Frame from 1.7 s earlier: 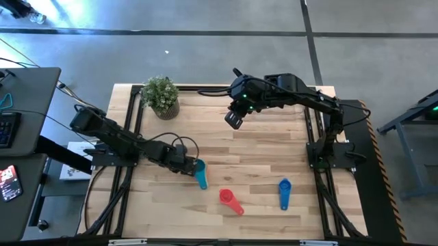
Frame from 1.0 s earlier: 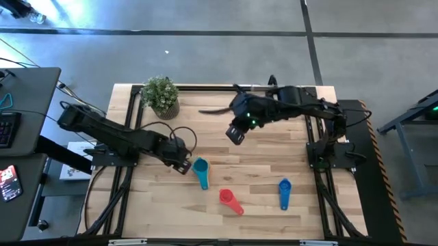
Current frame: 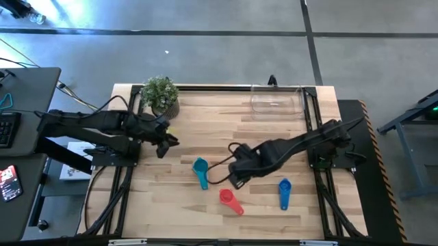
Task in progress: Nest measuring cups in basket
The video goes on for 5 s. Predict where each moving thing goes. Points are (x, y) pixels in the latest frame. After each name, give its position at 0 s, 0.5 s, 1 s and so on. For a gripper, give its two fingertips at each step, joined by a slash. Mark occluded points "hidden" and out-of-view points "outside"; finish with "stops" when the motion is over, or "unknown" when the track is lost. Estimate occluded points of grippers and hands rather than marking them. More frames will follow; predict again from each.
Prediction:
red measuring cup: (231, 201) (231, 201) (231, 201) (231, 201) (231, 201) (231, 201) (230, 200) (217, 188) (205, 159) (202, 160) (201, 170)
robot's left gripper: (178, 141)/(179, 143) (178, 139)/(179, 142) (178, 138)/(179, 141) (178, 138)/(180, 140) (178, 137)/(180, 140) (178, 137)/(180, 140) (178, 137)/(180, 140) (178, 137)/(180, 140) (176, 135)/(177, 138) (169, 127)/(170, 130) (166, 127)/(168, 130)
robot's right gripper: (242, 173)/(247, 169) (235, 188)/(239, 184) (233, 189)/(237, 185) (230, 191)/(234, 186) (228, 189)/(231, 184) (228, 193)/(231, 189) (229, 191)/(230, 191) (219, 181)/(219, 181) (211, 149)/(211, 149) (202, 153)/(202, 153) (205, 163)/(205, 163)

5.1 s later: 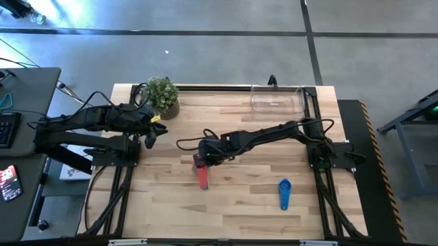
robot's left gripper: (166, 128)/(167, 131) (166, 128)/(168, 130) (166, 128)/(168, 130) (166, 128)/(168, 130) (166, 135)/(167, 138) (173, 152)/(174, 154) (184, 167)/(186, 169) (190, 182)/(193, 183) (191, 184)/(193, 186) (198, 183)/(201, 184) (199, 183)/(202, 185)
robot's right gripper: (206, 163)/(206, 163) (206, 166)/(206, 166) (206, 166)/(206, 166) (206, 163)/(209, 162) (204, 156)/(207, 154) (219, 130)/(222, 128) (225, 121)/(227, 118) stops

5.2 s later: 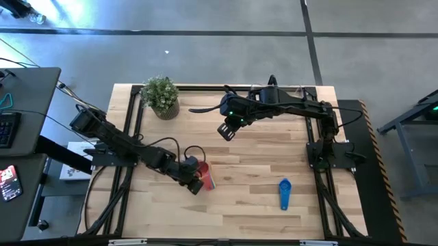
robot's left gripper: (198, 185)/(201, 187) (199, 182)/(202, 184) (203, 184)/(206, 185) (204, 177)/(206, 179) (201, 155)/(203, 157) (192, 132)/(192, 135) (189, 122)/(190, 125) stops
robot's right gripper: (228, 122)/(230, 120) (228, 123)/(231, 120) (228, 123)/(231, 120) (237, 124)/(239, 121) (250, 126)/(252, 123) (270, 145)/(273, 144) (283, 159)/(287, 159) (286, 176)/(292, 176) (288, 184)/(294, 184) (287, 185)/(292, 185) (287, 188)/(288, 188)

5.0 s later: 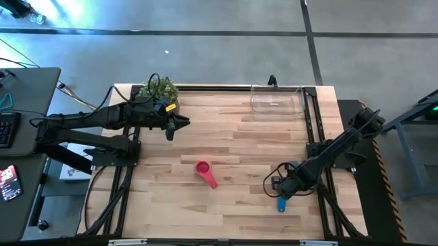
blue measuring cup: (282, 194) (263, 179) (240, 153) (221, 133) (211, 126) (207, 144) (210, 150) (218, 138) (223, 137) stops
robot's left gripper: (189, 119)/(190, 122) (184, 120)/(185, 123) (178, 119)/(178, 121) (176, 119)/(176, 121) (175, 121)/(176, 123) (174, 126)/(174, 128) (177, 142)/(178, 145) (180, 154)/(182, 157) (185, 159)/(186, 162) (189, 165)/(191, 168) (196, 167)/(198, 170)
robot's right gripper: (287, 188)/(288, 188) (268, 175)/(269, 175) (245, 142)/(245, 142) (223, 122)/(223, 122) (214, 118)/(214, 118) (209, 136)/(209, 136) (212, 142)/(212, 142) (219, 130)/(219, 130) (225, 128)/(225, 128) stops

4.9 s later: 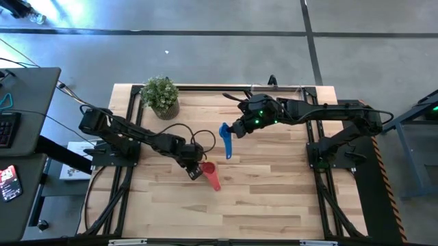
blue measuring cup: (226, 139) (226, 139) (226, 143) (222, 154) (218, 166) (219, 174) stops
robot's left gripper: (194, 167)/(196, 170) (202, 168)/(204, 171) (204, 169)/(206, 171) (202, 159)/(203, 162) (199, 143)/(199, 145) (198, 139)/(198, 141) (198, 137)/(198, 140) (198, 137)/(198, 140) (198, 137)/(198, 140) (196, 139)/(196, 142) (195, 149)/(196, 152)
robot's right gripper: (227, 130)/(227, 130) (227, 130)/(227, 130) (227, 134)/(227, 134) (224, 145)/(224, 145) (220, 159)/(220, 159) (221, 166)/(221, 166) (222, 167)/(222, 167) (221, 168)/(223, 168) (220, 167)/(223, 167) (221, 168)/(223, 167) (223, 149)/(225, 148)

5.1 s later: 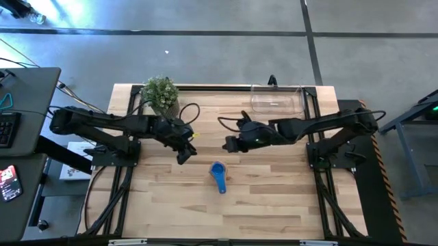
robot's left gripper: (195, 150)/(196, 153) (194, 152)/(194, 156) (185, 153)/(185, 156) (174, 147)/(173, 151) (171, 142)/(171, 145) stops
robot's right gripper: (223, 147)/(226, 147) (226, 142)/(228, 142) (226, 141)/(228, 141) (226, 140)/(228, 140) (224, 137)/(226, 137) (214, 126)/(215, 126) (198, 139)/(199, 137) (196, 153)/(197, 150) (199, 167)/(200, 164) (202, 177)/(204, 174) (207, 174)/(209, 171)

